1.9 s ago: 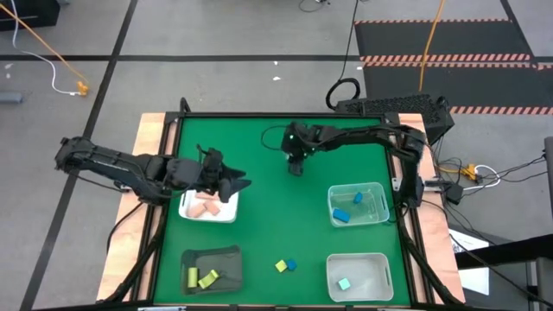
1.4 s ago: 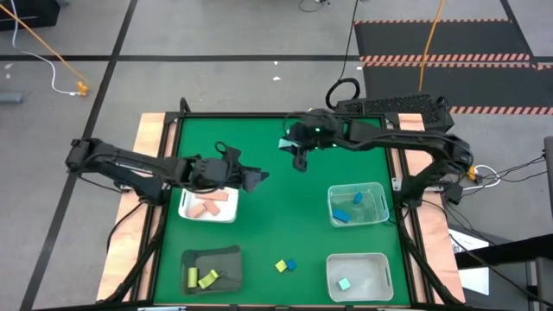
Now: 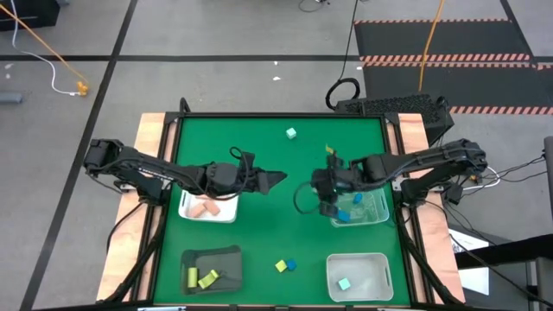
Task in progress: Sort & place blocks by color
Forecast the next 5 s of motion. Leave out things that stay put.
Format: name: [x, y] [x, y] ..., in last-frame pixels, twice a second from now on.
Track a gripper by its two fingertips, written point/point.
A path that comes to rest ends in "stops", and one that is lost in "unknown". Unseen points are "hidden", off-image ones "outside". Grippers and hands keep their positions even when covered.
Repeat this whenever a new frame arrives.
long mint block: hidden hidden [354, 276] [359, 278] [364, 281] stops
robot's left gripper: [283, 173]/[286, 175] [268, 176]/[276, 180] [269, 214]/[270, 226] [272, 242]/[271, 256] [283, 255]/[281, 269] [283, 256]/[285, 269] [278, 263]/[278, 277] [281, 261]/[280, 275] [282, 262]/[281, 275] [284, 262]/[283, 269] [288, 258]/[288, 266]
robot's right gripper: [313, 192]/[314, 185] [350, 233]/[350, 226] [350, 283]/[348, 275] [354, 291]/[353, 278] [354, 299]/[349, 282] [365, 303]/[358, 286] [368, 300]/[361, 283] stops

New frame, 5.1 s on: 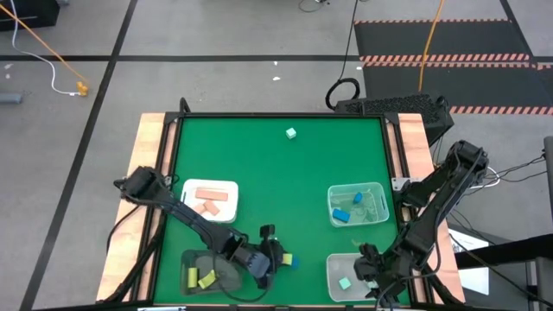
yellow-green block: [286, 259] [271, 249] [241, 266] [229, 260] [218, 253] hidden hidden hidden hidden hidden hidden
small blue block: [294, 263] [294, 263] [294, 263] [294, 263] [294, 263] [294, 263] [294, 263] [294, 263] [293, 261] [292, 258] [296, 242]
light gray tray: [359, 277] [359, 277] [359, 277] [359, 277] [359, 277] [359, 277] [359, 277] [359, 277] [361, 273] [364, 263] [365, 259]
robot's left gripper: [288, 256]/[287, 264] [274, 246]/[274, 255] [243, 264]/[243, 273] [208, 260]/[209, 271] [209, 268]/[210, 269] [216, 263]/[217, 269] [225, 256]/[230, 267] [234, 255]/[239, 267] [237, 253]/[243, 264] stops
robot's right gripper: [367, 299]/[361, 282] [361, 277]/[357, 260] [340, 252]/[337, 235] [306, 221]/[308, 206] [296, 236]/[297, 221] [289, 262]/[286, 247] [293, 275]/[287, 259] [292, 270]/[289, 254] [291, 269]/[289, 254] [290, 262]/[289, 255] [284, 248]/[284, 241]

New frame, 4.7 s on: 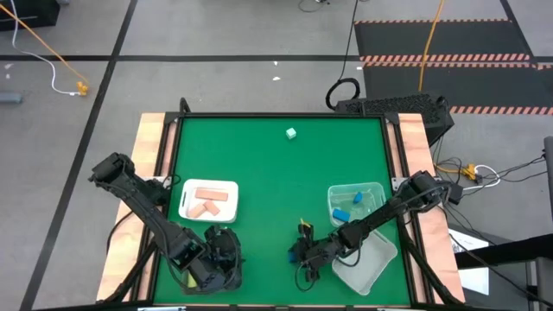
small blue block: [292, 257] [298, 232] [309, 211] [338, 213] [341, 219] [343, 218] [348, 211] [354, 205] stops
light gray tray: [365, 259] [365, 259] [365, 259] [365, 259] [365, 259] [365, 259] [365, 259] [364, 259] [363, 260] [362, 261] [357, 269]
robot's left gripper: [240, 249]/[245, 261] [240, 249]/[244, 261] [250, 228]/[256, 239] [258, 198]/[266, 207] [260, 191]/[268, 199] [260, 182]/[269, 190] [260, 175]/[269, 183] [262, 171]/[271, 178] [262, 168]/[271, 176] [262, 172]/[271, 180] [263, 173]/[271, 181]
robot's right gripper: [290, 260]/[289, 253] [286, 237]/[286, 229] [305, 208]/[307, 201] [345, 195]/[350, 191] [349, 210]/[357, 204] [341, 209]/[349, 201] [347, 219]/[354, 211] [380, 232]/[390, 224] [379, 237]/[386, 230] [377, 237]/[377, 237] [378, 259]/[378, 259]

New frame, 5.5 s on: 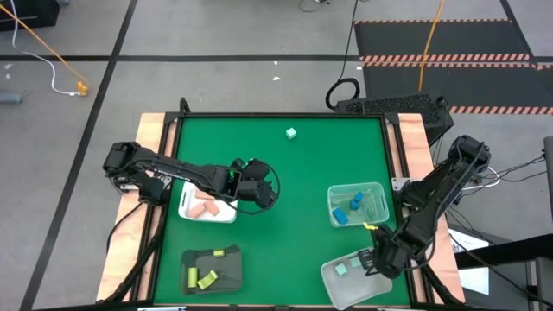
robot's left gripper: [263, 173]/[271, 181] [263, 173]/[271, 181] [263, 173]/[271, 181] [263, 173]/[271, 181] [262, 162]/[270, 169] [256, 143]/[265, 150] [248, 131]/[258, 135] [244, 124]/[254, 130] [242, 122]/[251, 128] [241, 125]/[250, 130] [244, 135]/[253, 142]
robot's right gripper: [380, 266]/[381, 266] [383, 259]/[386, 259] [384, 257]/[392, 256] [341, 203]/[344, 203] [320, 144]/[326, 140] [299, 125]/[310, 121] [289, 128]/[300, 123] [282, 132]/[293, 125] [284, 134]/[291, 129] [281, 139]/[286, 137] [273, 133]/[277, 130]

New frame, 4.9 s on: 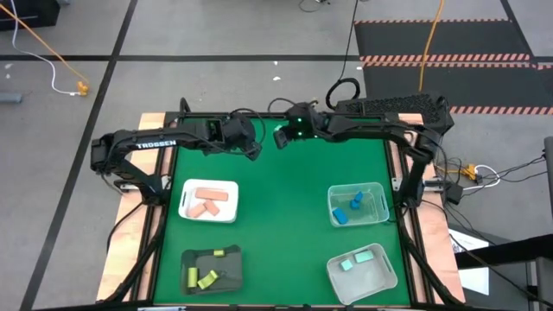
robot's left gripper: [242, 131]/[251, 138] [244, 141]/[252, 149] [255, 158]/[262, 166] [259, 179]/[266, 186] [264, 199]/[268, 208] [264, 199]/[267, 209] [250, 190]/[251, 203] [212, 164]/[211, 176] [184, 144]/[184, 154] [182, 147]/[182, 156] [206, 166]/[207, 175]
robot's right gripper: [274, 133]/[278, 130] [294, 155]/[298, 151] [325, 245]/[327, 240] [372, 282]/[374, 275] [366, 279]/[368, 270] [362, 299]/[361, 286] [350, 292]/[347, 278] [347, 244]/[342, 230] [350, 217]/[345, 205] [344, 199]/[342, 188] [344, 190]/[342, 181]

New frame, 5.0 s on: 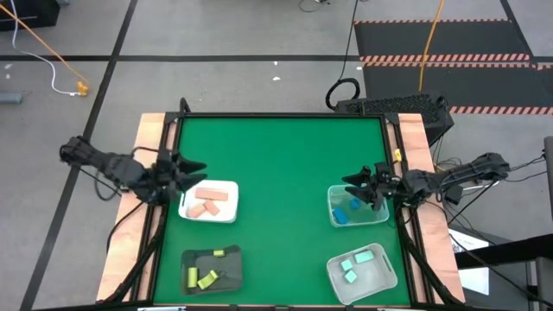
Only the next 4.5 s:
robot's left gripper: [208, 166]/[208, 176] [216, 173]/[216, 183] [218, 168]/[219, 177] stops

